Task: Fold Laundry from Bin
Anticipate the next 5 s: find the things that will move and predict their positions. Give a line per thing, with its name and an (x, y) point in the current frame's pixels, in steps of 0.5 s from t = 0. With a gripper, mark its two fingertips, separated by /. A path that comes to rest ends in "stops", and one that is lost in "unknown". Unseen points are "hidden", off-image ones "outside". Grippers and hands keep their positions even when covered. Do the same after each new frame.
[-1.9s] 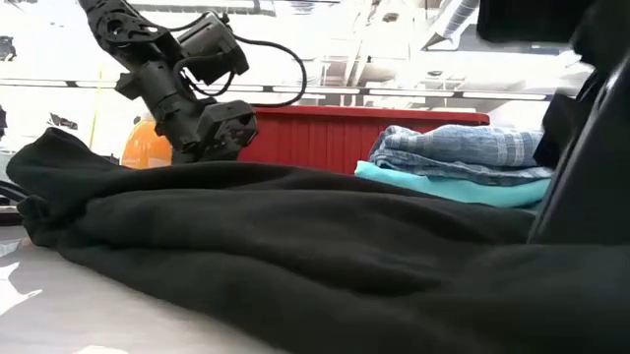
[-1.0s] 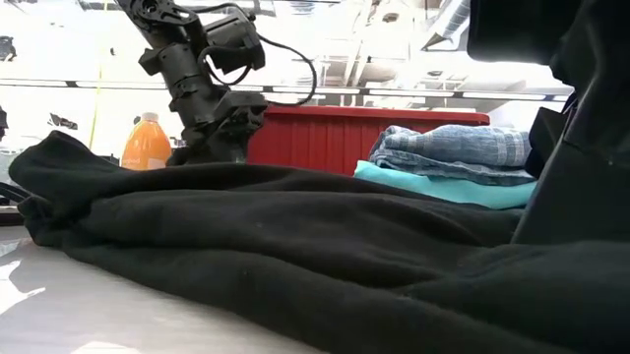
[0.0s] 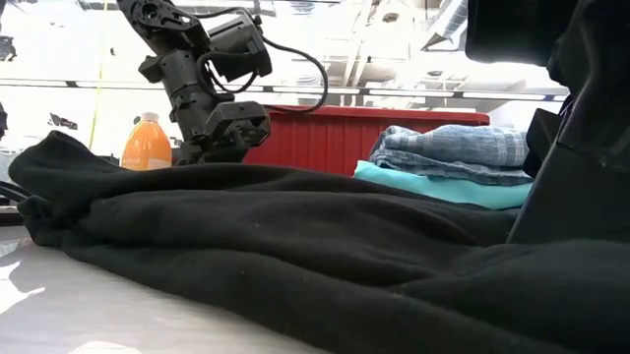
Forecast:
black garment: (359, 248) (358, 249) (356, 251) (354, 252) (354, 252) (354, 252) (354, 253) (354, 253) (351, 256) (335, 260) (313, 264)
left gripper: (222, 220)/(215, 218) (225, 201)/(217, 199) (227, 182)/(220, 180) (208, 164)/(201, 163) (115, 164)/(106, 163) (82, 204)/(71, 199) (61, 214)/(53, 210) (64, 206)/(56, 203) (79, 200)/(71, 197) (77, 205)/(69, 203) (60, 217)/(51, 214)
right gripper: (504, 275)/(519, 277) (466, 210)/(478, 225) (428, 145)/(438, 172) (411, 80)/(416, 123) (464, 43)/(457, 103) (457, 92)/(452, 141) (465, 97)/(458, 146) (502, 143)/(514, 171) (512, 211)/(536, 228) (470, 259)/(496, 275) (408, 281)/(435, 301)

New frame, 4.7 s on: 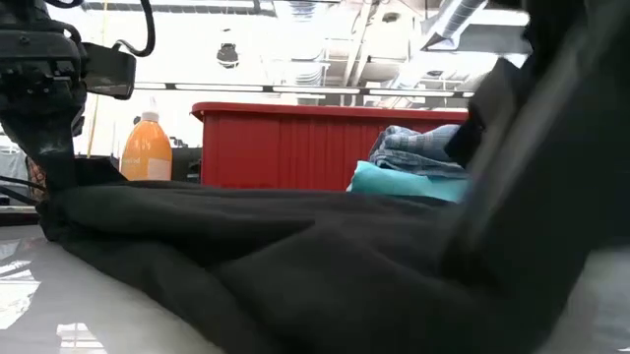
black garment: (325, 262) (305, 265) (293, 267) (292, 266) (292, 266) (291, 265) (252, 262) (193, 259) (138, 258) stops
left gripper: (71, 208)/(63, 206) (52, 222)/(43, 219) (45, 200)/(37, 204) (53, 126)/(50, 148) (62, 51)/(64, 93) (146, 53)/(126, 114) (175, 161)/(139, 199) (121, 157)/(92, 184) (61, 55)/(39, 96) (0, 167)/(0, 236) (0, 192)/(0, 246)
right gripper: (445, 270)/(472, 287) (383, 289)/(410, 310) (357, 269)/(381, 297) (382, 191)/(404, 230) (408, 114)/(427, 162) (435, 146)/(453, 184) (428, 157)/(449, 200) (366, 151)/(394, 201) (282, 177)/(322, 220) (246, 183)/(287, 247) (244, 185)/(287, 248)

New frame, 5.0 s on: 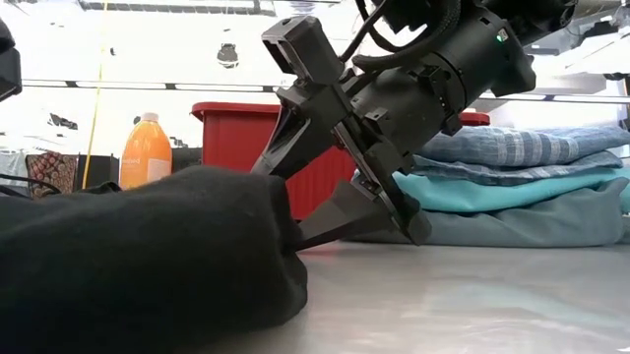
black garment: (138, 260) (139, 261) (136, 260) (118, 202) (153, 103) (162, 84) (172, 64) (217, 79) (217, 110) (185, 151) (162, 180)
left gripper: (0, 192)/(0, 246) (0, 205)/(0, 245) (0, 221)/(0, 241) (34, 88)/(28, 100) outside outside outside outside (195, 24)/(189, 28) (117, 72)/(111, 79) (71, 100)/(64, 110)
right gripper: (244, 185)/(287, 248) (247, 191)/(289, 251) (264, 214)/(287, 250) (258, 120)/(266, 136) (320, 0)/(325, 0) outside outside (330, 0)/(335, 0) (300, 57)/(305, 65) (286, 95)/(292, 107) (293, 129)/(299, 143)

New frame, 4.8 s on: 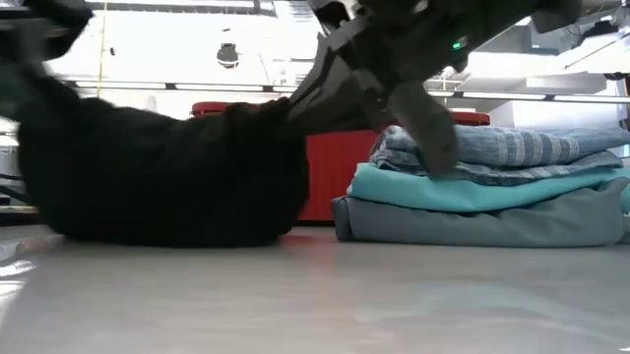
black garment: (165, 175) (156, 187) (149, 194) (142, 198) (135, 201) (135, 206) (137, 210) (126, 213) (126, 214) (127, 221) (128, 229)
left gripper: (71, 100)/(64, 110) outside outside outside outside outside outside outside (28, 43)/(12, 57) (60, 58)/(52, 77) (100, 77)/(101, 102)
right gripper: (278, 118)/(283, 132) (316, 145)/(321, 160) (268, 150)/(274, 165) (162, 141)/(170, 156) (57, 132)/(66, 146) (26, 95)/(35, 108) (45, 40)/(53, 49) (41, 136)/(54, 146) (55, 30)/(66, 31) (33, 2)/(38, 9) (0, 5)/(0, 20)

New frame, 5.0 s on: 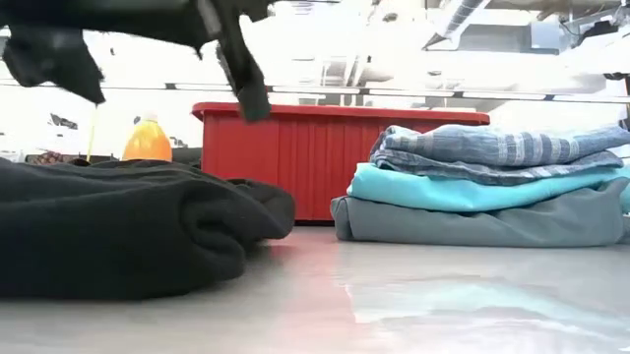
black garment: (128, 229) (128, 229) (128, 229) (132, 229) (153, 208) (189, 159) (328, 73) (448, 42) (502, 72) (513, 98) (512, 112)
left gripper: (100, 77)/(101, 102) (14, 51)/(6, 95) (0, 115)/(0, 186) (8, 159)/(0, 229) (45, 161)/(28, 216) (110, 121)/(99, 155) (254, 54)/(248, 75) (388, 30)/(383, 46) (436, 52)/(430, 68) (431, 80)/(424, 93) (421, 101)/(415, 111)
right gripper: (0, 5)/(0, 20) (264, 51)/(293, 79) (234, 113)/(282, 182) (243, 159)/(288, 219) (228, 145)/(269, 199) (243, 102)/(266, 136) (371, 38)/(384, 61) (480, 13)/(488, 31) (513, 38)/(521, 53) (514, 68)/(526, 77) (516, 76)/(532, 81)

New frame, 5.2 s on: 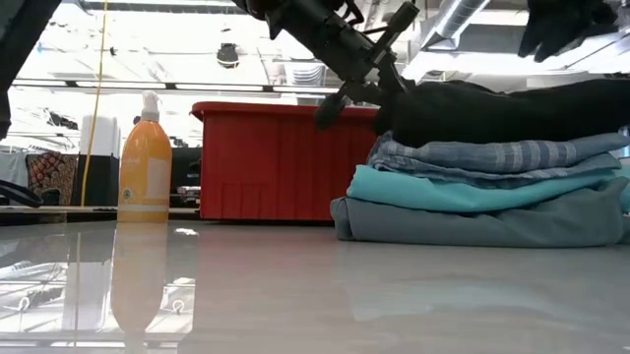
black garment: (512, 113) (512, 116) (512, 117) (512, 119) (511, 120) (510, 121) (510, 122) (505, 127) stops
left gripper: (419, 102)/(413, 112) (411, 90)/(392, 112) (378, 44)/(357, 68) (354, 14)/(331, 38) (341, 9)/(320, 28) (328, 3)/(309, 18) (313, 0)/(293, 11) (266, 11)/(245, 31) (241, 17)/(220, 50) (298, 39)/(272, 67) (355, 37)/(332, 67)
right gripper: (520, 56)/(537, 61) (488, 34)/(498, 34) (449, 79)/(459, 82) (431, 106)/(441, 110) (445, 106)/(454, 111) (458, 106)/(468, 112) (456, 79)/(465, 83) (429, 92)/(439, 96) (408, 94)/(417, 97) (467, 50)/(474, 52) (532, 50)/(540, 61)

